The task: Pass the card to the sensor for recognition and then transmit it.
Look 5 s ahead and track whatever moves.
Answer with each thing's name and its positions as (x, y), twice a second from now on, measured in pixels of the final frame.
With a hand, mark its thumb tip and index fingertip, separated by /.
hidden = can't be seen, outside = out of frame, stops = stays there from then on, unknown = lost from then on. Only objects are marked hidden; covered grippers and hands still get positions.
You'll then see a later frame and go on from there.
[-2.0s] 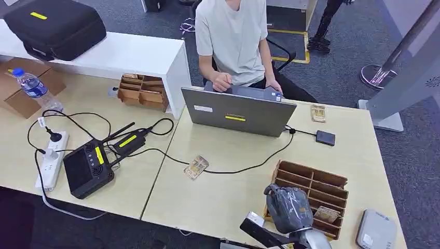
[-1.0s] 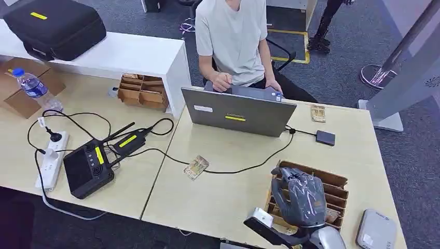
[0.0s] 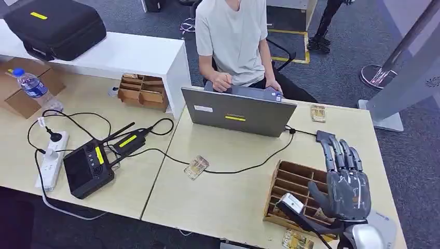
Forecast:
robot hand: (311, 183)/(323, 140) (331, 179)/(343, 137) (343, 181)/(354, 140) (345, 189)/(357, 148) (347, 198)/(360, 157) (339, 200)/(352, 159) (334, 201)/(346, 160) (330, 201)/(342, 161) (327, 198)/(339, 158) (325, 194)/(336, 153) (322, 191)/(332, 149)

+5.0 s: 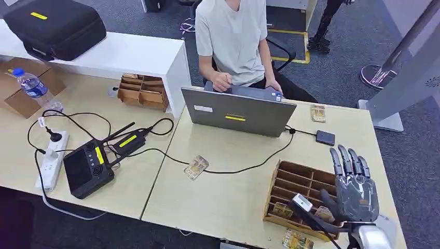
pale picture card: (327, 215) (327, 215) (327, 215) (327, 215) (327, 215) (326, 217) (325, 222) (325, 226) stops
robot hand: (322, 191)/(332, 149) (321, 193)/(329, 151) (319, 195)/(327, 153) (317, 196)/(325, 155) (317, 194)/(323, 157) (319, 188)/(320, 166) (321, 180)/(319, 177) (320, 180)/(317, 178) (320, 180)/(317, 178) (323, 171)/(320, 169) (327, 162)/(323, 160)

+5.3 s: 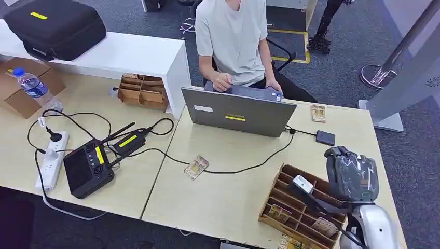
robot hand: (329, 156)/(325, 154) (329, 155)/(325, 153) (328, 154)/(324, 152) (351, 147)/(346, 144) (370, 147)/(364, 142) (366, 158)/(369, 139) (353, 174)/(367, 133) (345, 192)/(351, 147) (336, 210)/(335, 162) (332, 210)/(331, 163) (328, 209)/(327, 163)

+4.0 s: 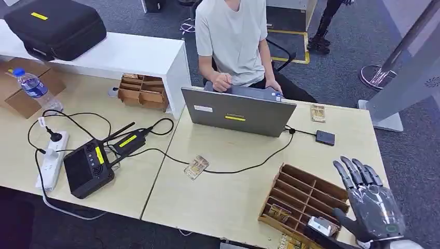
pale picture card: (325, 226) (325, 226) (325, 226) (325, 226) (325, 226) (325, 226) (325, 226) (325, 226) (325, 226) (328, 225) (334, 222)
robot hand: (336, 210)/(335, 162) (332, 210)/(331, 163) (328, 209)/(327, 163) (325, 209)/(323, 164) (324, 201)/(322, 173) (323, 194)/(322, 181) (322, 192)/(320, 181) (321, 201)/(318, 169) (320, 206)/(320, 162) (327, 206)/(329, 162) (340, 205)/(343, 162)

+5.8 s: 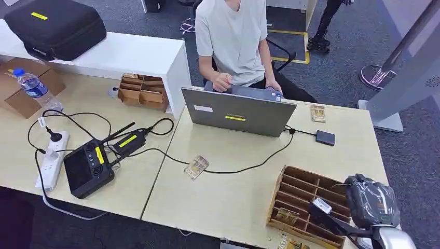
gold picture card: (341, 190) (341, 190) (342, 189) (343, 181) (343, 171) (343, 145) (339, 107) (329, 105) (319, 104) (320, 109) (322, 114)
robot hand: (349, 186)/(345, 182) (348, 186)/(345, 182) (347, 184)/(344, 181) (348, 176)/(344, 173) (349, 166)/(344, 162) (349, 140)/(346, 137) (348, 98)/(349, 87) (346, 84)/(352, 54) (344, 71)/(355, 22) outside outside
human hand on the left: (230, 79)/(228, 85) (230, 79)/(228, 85) (230, 79)/(228, 85) (230, 79)/(229, 85) (250, 82)/(248, 88) (295, 97)/(299, 104) (319, 109)/(330, 118) (317, 106)/(327, 110) (316, 103)/(324, 102) (316, 106)/(327, 108) (317, 109)/(330, 114)

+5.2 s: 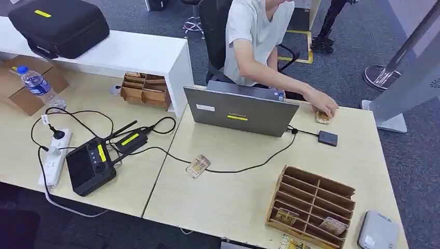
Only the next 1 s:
human hand on the left: (317, 111)/(331, 116) (292, 97)/(301, 102) (276, 89)/(283, 94)

